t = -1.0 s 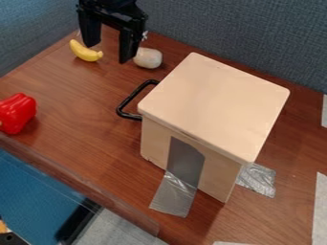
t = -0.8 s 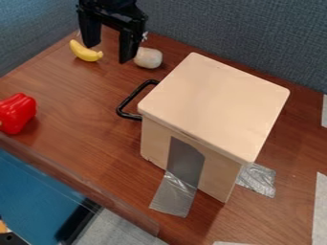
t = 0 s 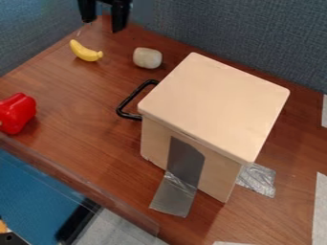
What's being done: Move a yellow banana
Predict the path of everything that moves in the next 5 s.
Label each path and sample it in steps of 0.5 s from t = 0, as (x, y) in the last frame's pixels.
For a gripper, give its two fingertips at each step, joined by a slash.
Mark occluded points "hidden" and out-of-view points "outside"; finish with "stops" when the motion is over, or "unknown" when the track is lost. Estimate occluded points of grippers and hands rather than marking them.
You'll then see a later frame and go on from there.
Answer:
yellow toy banana: (85, 53) (85, 53) (85, 53) (83, 52) (64, 52) (61, 53) (63, 52) (64, 53) (64, 54) stops
black robot gripper: (88, 21)/(117, 31) (71, 29)/(90, 38) (73, 38)/(82, 47) (89, 48)/(97, 57) (85, 59)/(92, 65) (78, 59)/(87, 66) (74, 43)/(89, 52) (63, 22)/(81, 32) (47, 30)/(66, 41) (51, 44)/(67, 52) (55, 58)/(69, 64)

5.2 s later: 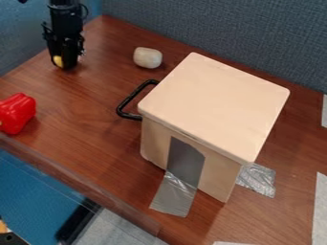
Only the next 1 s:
yellow toy banana: (66, 56) (65, 81) (64, 105)
black robot gripper: (56, 63)/(69, 69) (53, 88)/(66, 96) (50, 112)/(64, 124)

